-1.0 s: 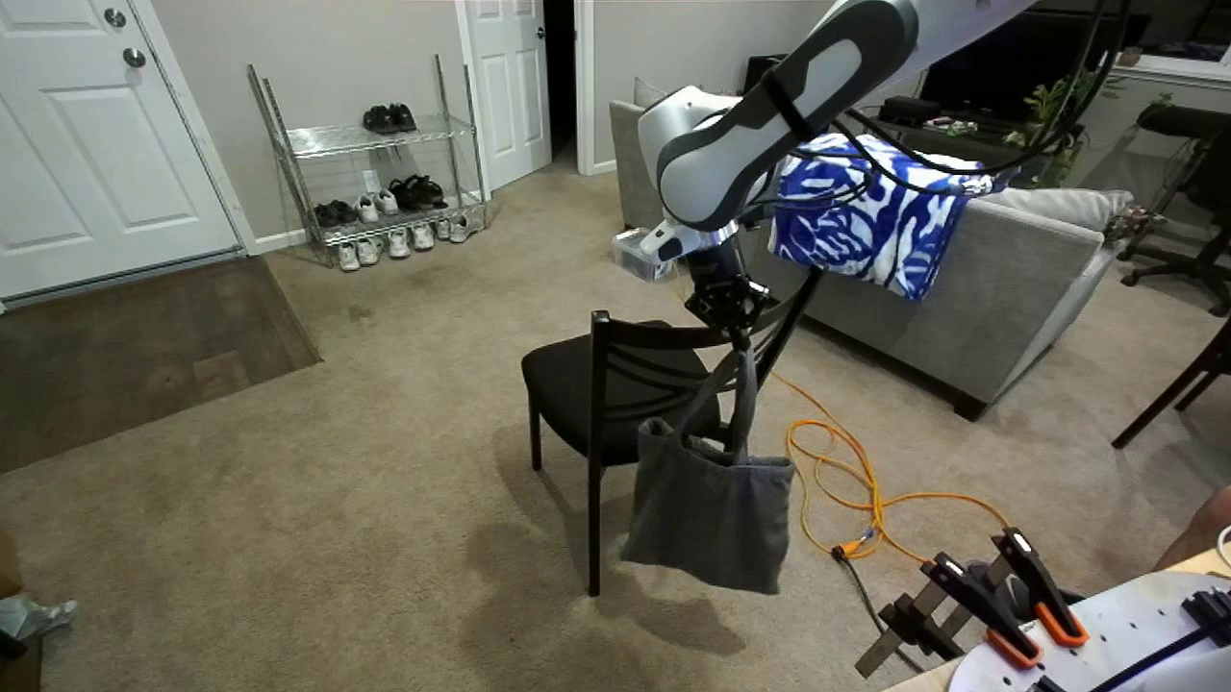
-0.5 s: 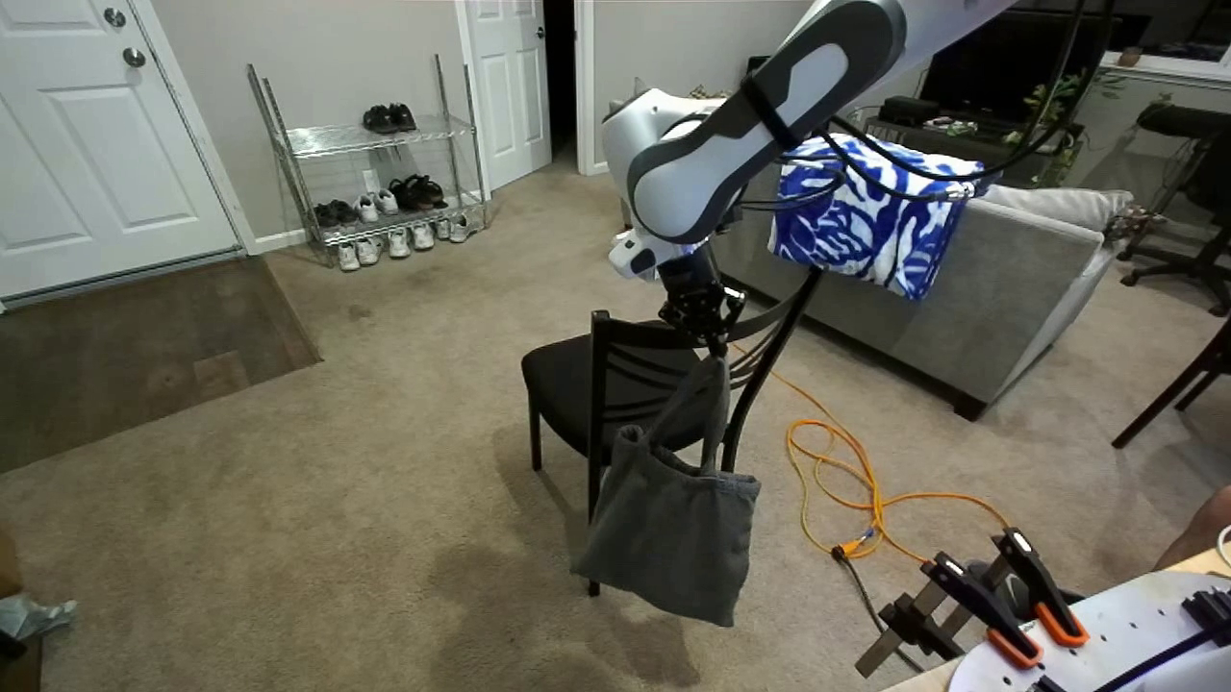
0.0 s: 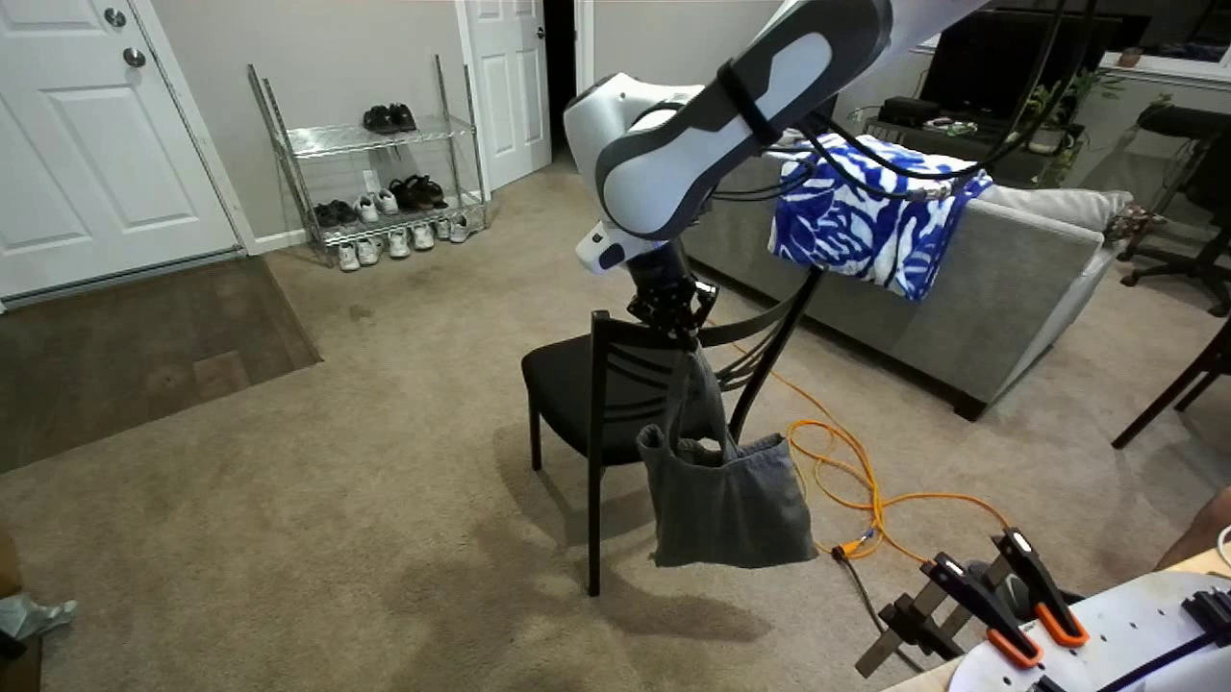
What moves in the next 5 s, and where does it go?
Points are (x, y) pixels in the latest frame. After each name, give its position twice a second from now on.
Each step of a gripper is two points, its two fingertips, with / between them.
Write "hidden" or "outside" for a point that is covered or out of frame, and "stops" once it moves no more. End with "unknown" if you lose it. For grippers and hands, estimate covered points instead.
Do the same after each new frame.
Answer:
gray tote bag: (723, 488) (700, 490) (677, 492) (661, 486) (626, 522) (587, 516) (581, 479) (585, 471) (589, 462) (597, 457) (597, 467)
gripper: (690, 346)/(694, 346) (661, 335)/(665, 334) (657, 340)/(661, 339) (658, 340)/(661, 340) (616, 362)/(620, 362) (575, 349)/(579, 350) (598, 316)/(602, 316) (600, 298)/(603, 299) (587, 296)/(591, 297) (584, 278)/(587, 280) (583, 291)/(586, 293)

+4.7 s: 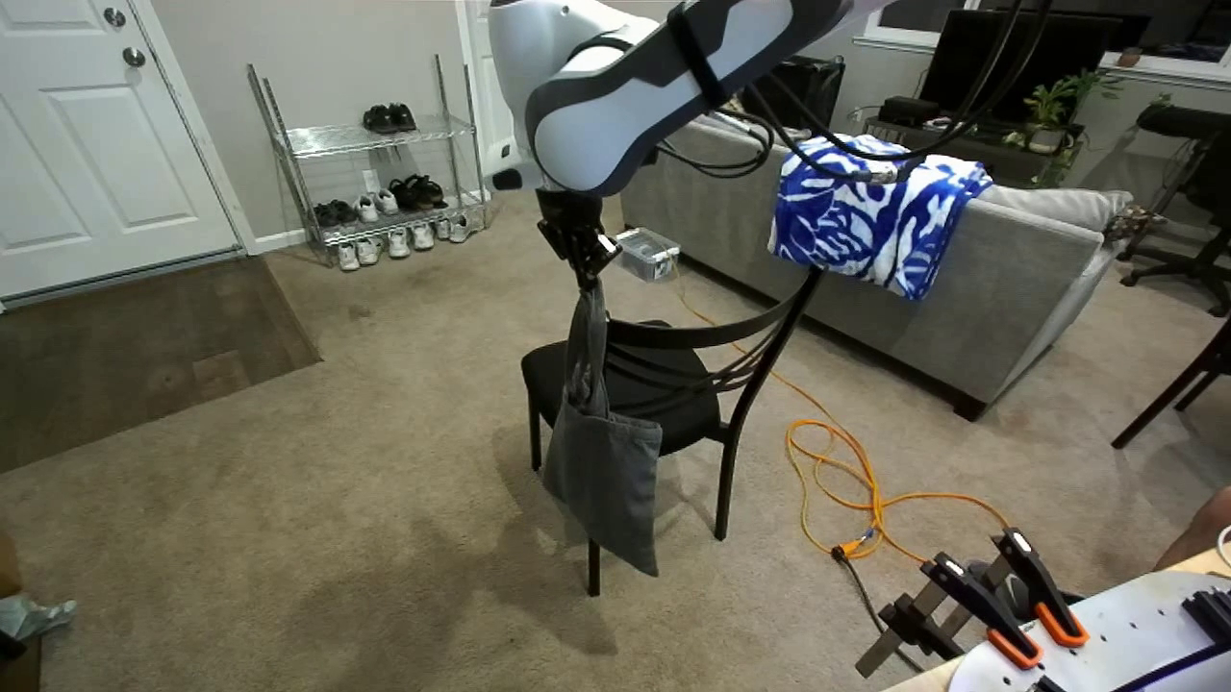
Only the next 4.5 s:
gray tote bag: (604, 457) (591, 476) (594, 460) (599, 444) (611, 449) (619, 447) (616, 458) (614, 470) (617, 474) (619, 483)
gripper: (588, 283)/(590, 285) (584, 282)/(587, 284) (598, 270)/(601, 272) (617, 276)/(619, 278) (618, 276)/(620, 278) (620, 257)/(621, 259) (613, 276)/(615, 278) (618, 279)/(620, 281) (631, 282)/(638, 293) (623, 270)/(638, 298)

